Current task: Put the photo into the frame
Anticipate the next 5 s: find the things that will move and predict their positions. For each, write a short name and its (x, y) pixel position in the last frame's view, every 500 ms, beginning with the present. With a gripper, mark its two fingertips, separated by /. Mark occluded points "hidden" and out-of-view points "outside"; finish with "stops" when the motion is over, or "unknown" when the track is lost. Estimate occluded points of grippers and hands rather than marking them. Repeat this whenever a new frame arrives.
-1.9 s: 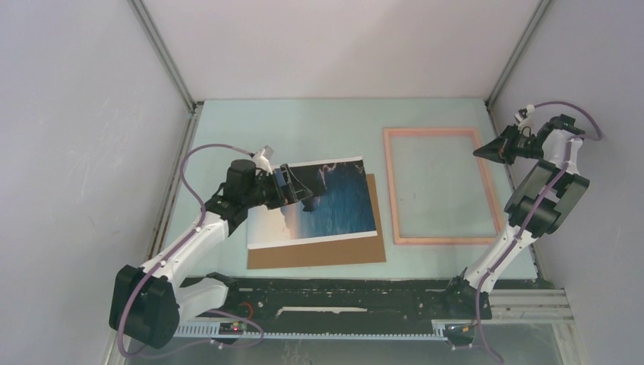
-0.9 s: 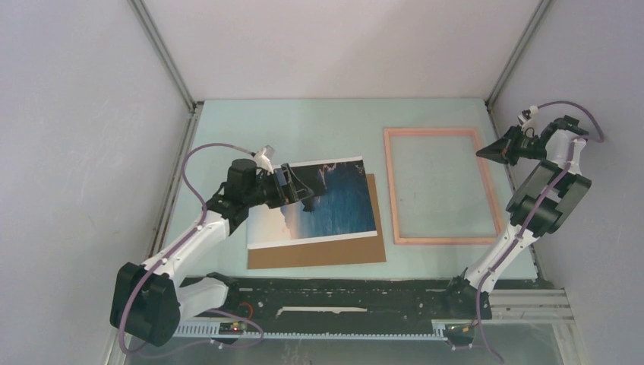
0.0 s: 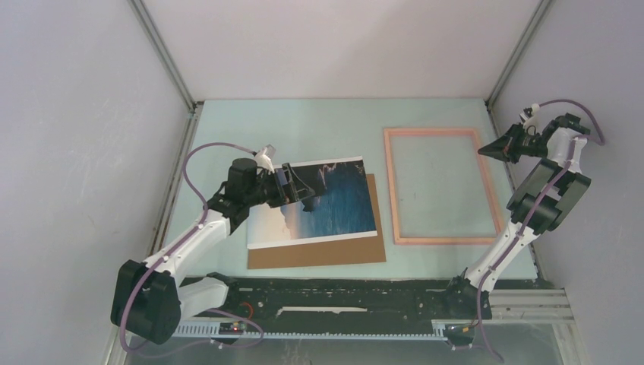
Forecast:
robot's left gripper: (295, 197)/(313, 191) (295, 196)/(313, 191) (296, 195)/(313, 190) (297, 195)/(314, 190) (297, 195)/(314, 190) (297, 193)/(314, 188) (297, 193)/(314, 188) (298, 192)/(315, 187) (296, 196)/(314, 191) (313, 187)/(333, 183) (370, 174)/(387, 171)
robot's right gripper: (481, 152)/(481, 152) (480, 152)/(480, 152) (480, 153)/(480, 153) (478, 157)/(478, 157) (478, 160)/(478, 160) (477, 161)/(477, 161) (473, 155)/(480, 168) (477, 159)/(500, 172) (446, 111)/(467, 125) (429, 103)/(446, 116) (422, 112)/(437, 125)

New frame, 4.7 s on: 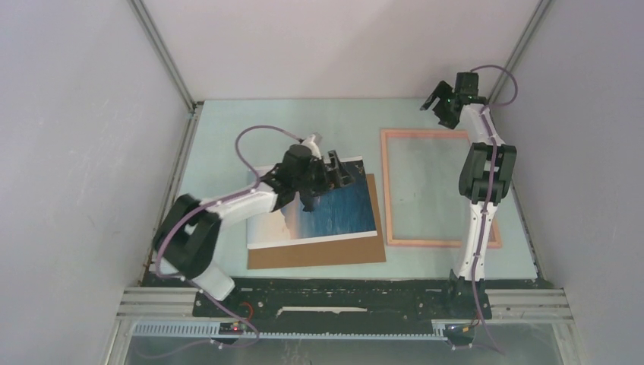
robot's left gripper: (334, 184)/(353, 179) (383, 177)/(400, 174) (379, 178)/(394, 175) (384, 180)/(387, 179) stops
robot's right gripper: (423, 109)/(439, 122) (424, 113)/(438, 126) (453, 122)/(468, 136) (460, 132)/(477, 146) (469, 138)/(484, 153) (466, 135)/(480, 149) (464, 135)/(479, 149) (463, 132)/(477, 146) (460, 131)/(475, 145) (460, 130)/(472, 144) (454, 130)/(465, 144)

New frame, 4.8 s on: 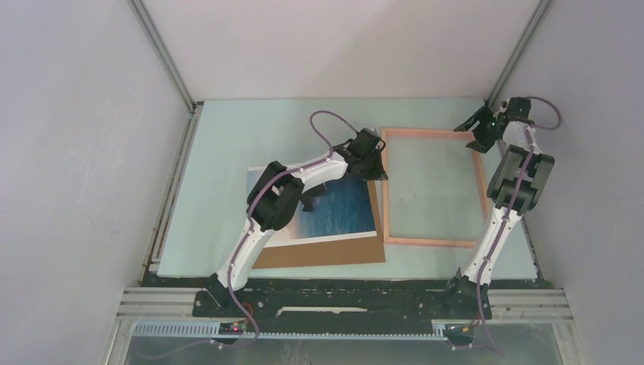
robot's left gripper: (386, 177)/(386, 177) (386, 177)/(386, 177) (387, 177)/(387, 177) (387, 176)/(387, 176) (387, 176)/(387, 176) (387, 177)/(387, 177) (387, 177)/(387, 177) (382, 173)/(382, 173) (373, 174)/(373, 174) (364, 185)/(367, 185) (349, 180)/(363, 180)
robot's right gripper: (456, 131)/(467, 145) (468, 111)/(481, 125) (467, 121)/(480, 135) (466, 124)/(478, 138) (463, 124)/(475, 138) (465, 126)/(477, 140) (465, 129)/(478, 143) (462, 132)/(476, 146) (451, 129)/(466, 143) (429, 137)/(445, 149) (456, 146)/(475, 161)

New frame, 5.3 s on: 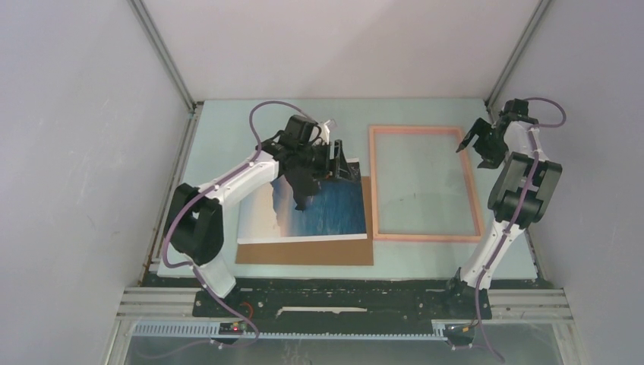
pink wooden picture frame: (423, 182) (423, 182) (423, 182) (423, 182) (423, 182) (423, 182) (419, 185) (415, 189) stops
robot's left gripper: (340, 181)/(354, 179) (341, 182)/(355, 180) (341, 181)/(355, 179) (342, 180)/(356, 179) (341, 181)/(356, 179) (341, 181)/(356, 180) (345, 182)/(360, 178) (359, 171)/(373, 166) stops
robot's right gripper: (458, 152)/(477, 166) (451, 157)/(468, 169) (439, 156)/(453, 169) (458, 118)/(472, 132) (456, 122)/(467, 136) (452, 123)/(462, 136) (448, 124)/(456, 137) (445, 128)/(450, 141) (447, 122)/(449, 136) (451, 128)/(451, 141) (453, 133)/(451, 146)

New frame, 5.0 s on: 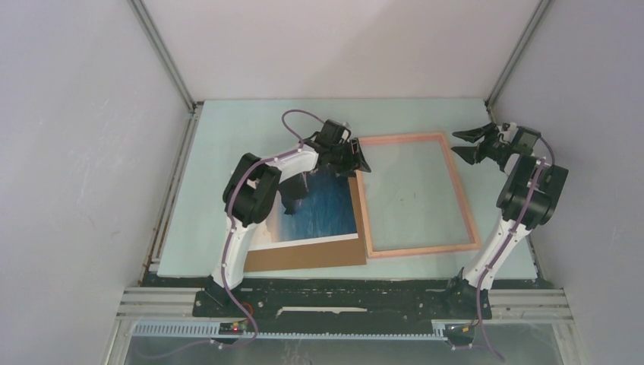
robot's left gripper: (358, 175)/(370, 170) (358, 175)/(370, 170) (359, 173)/(372, 168) (370, 149)/(384, 145) (372, 150)/(386, 144) (372, 144)/(385, 136) (383, 143)/(395, 132) (364, 160)/(382, 155) (357, 186)/(373, 183) (358, 188)/(378, 183) (363, 168)/(387, 162)
robot's right gripper: (453, 134)/(451, 147) (456, 141)/(454, 155) (458, 138)/(455, 152) (456, 132)/(454, 145) (446, 124)/(444, 138) (437, 121)/(436, 135) (438, 115)/(435, 132) (452, 145)/(458, 160) (456, 165)/(467, 179) (450, 165)/(462, 179) (453, 160)/(465, 174)

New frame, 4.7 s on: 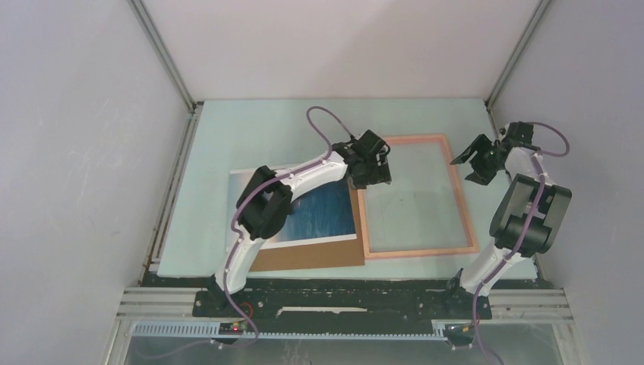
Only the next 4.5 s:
robot's left gripper: (366, 186)/(387, 181) (358, 160)/(381, 154) (358, 156)/(381, 151) (355, 168)/(378, 167) (357, 168)/(377, 166) (359, 167)/(379, 165) (360, 168)/(379, 166) (361, 167)/(379, 165) (359, 166)/(382, 164) (369, 142)/(391, 135)
robot's right gripper: (453, 163)/(466, 177) (454, 152)/(464, 167) (457, 153)/(468, 167) (454, 170)/(464, 184) (450, 167)/(460, 181) (449, 158)/(458, 173) (450, 137)/(458, 152) (446, 134)/(453, 148) (432, 143)/(443, 157) (441, 141)/(452, 155)

